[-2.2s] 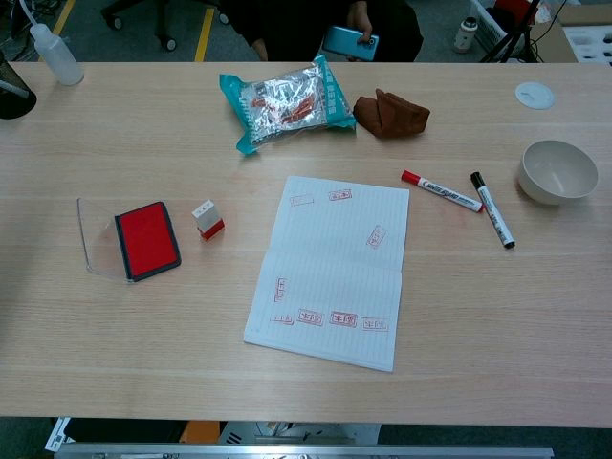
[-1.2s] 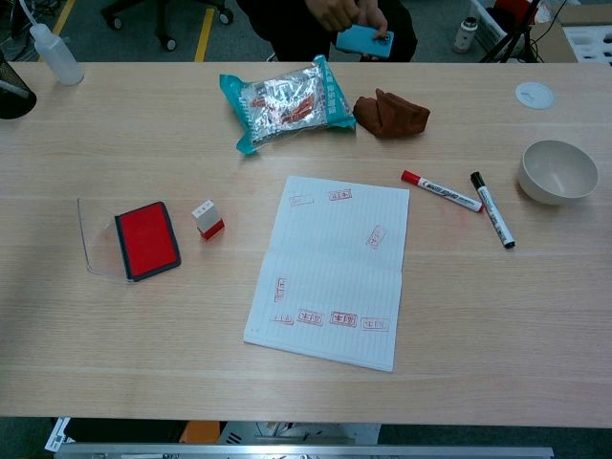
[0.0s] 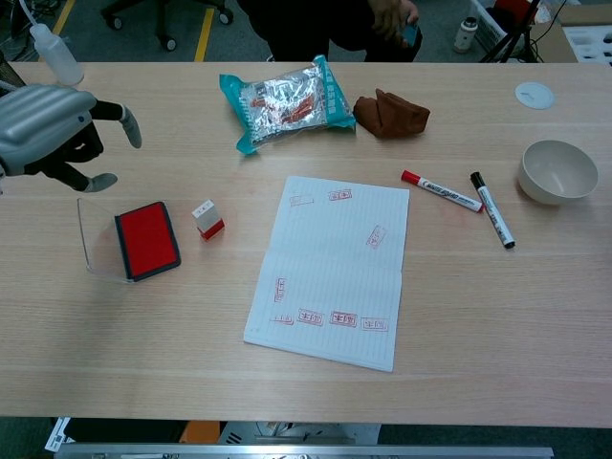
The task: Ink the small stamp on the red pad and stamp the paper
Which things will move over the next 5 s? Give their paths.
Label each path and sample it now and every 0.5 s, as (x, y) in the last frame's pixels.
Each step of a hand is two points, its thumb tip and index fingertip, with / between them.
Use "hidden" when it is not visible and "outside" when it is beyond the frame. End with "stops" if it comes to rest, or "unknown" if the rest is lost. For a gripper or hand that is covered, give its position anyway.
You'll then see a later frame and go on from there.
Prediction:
small white and red stamp: (208, 220) (208, 220) (208, 220) (209, 217) (210, 210) (209, 205) (209, 205) (210, 205) (211, 206) (212, 208) (207, 200)
blue smartphone: (394, 29) (384, 22) (385, 21) (386, 17) stops
grey robot hand: (117, 178)/(139, 147) (165, 210)/(185, 183) (198, 217)/(218, 186) (203, 219)/(221, 187) (204, 210)/(220, 181) (201, 201)/(217, 171) (207, 209)/(217, 191) (207, 208)/(214, 194) (208, 209)/(214, 197) (208, 210)/(214, 201) (199, 203)/(206, 195)
human hand on the left: (398, 21)/(389, 37) (395, 27)/(377, 42) (395, 25)/(385, 40) stops
human hand on the right: (411, 20)/(402, 46) (402, 17)/(390, 47) (409, 15)/(396, 45) (421, 10)/(401, 41) (423, 12)/(400, 43) (423, 12)/(400, 43) (423, 12)/(400, 43) (421, 11)/(400, 45) (418, 7)/(402, 43) (413, 2)/(403, 39) (410, 1)/(402, 35)

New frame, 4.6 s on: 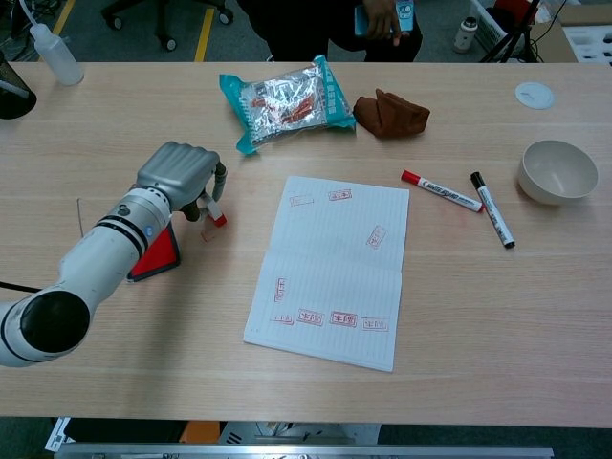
small white and red stamp: (212, 208) (206, 198) (146, 201) (142, 210) (134, 215) (131, 217) (132, 219) (139, 217) (177, 214) (239, 239) (267, 251)
grey robot hand: (208, 210)/(214, 201) (197, 201)/(204, 193) (139, 202)/(148, 195) (134, 209)/(145, 204) (127, 213)/(139, 208) (124, 216)/(136, 211) (126, 217)/(138, 212) (133, 215)/(145, 210) (169, 210)/(181, 206) (231, 236)/(243, 231) (260, 247)/(272, 242)

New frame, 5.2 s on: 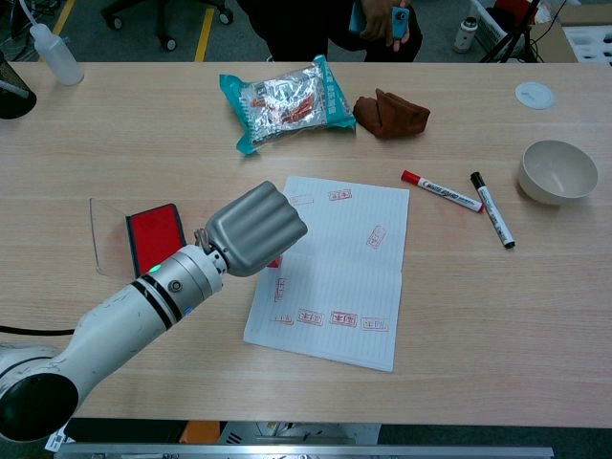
small white and red stamp: (270, 251) (275, 251) (275, 252) (276, 252) (276, 252) (264, 234) (230, 221) (210, 222) stops
grey robot hand: (263, 247)/(275, 242) (269, 249)/(281, 244) (268, 250)/(281, 245) (270, 251)/(283, 246) (270, 251)/(282, 247) (257, 231)/(270, 226) (223, 218)/(236, 213) (202, 220)/(215, 214) (200, 220)/(217, 213) (198, 218)/(227, 207) (177, 197)/(207, 181)

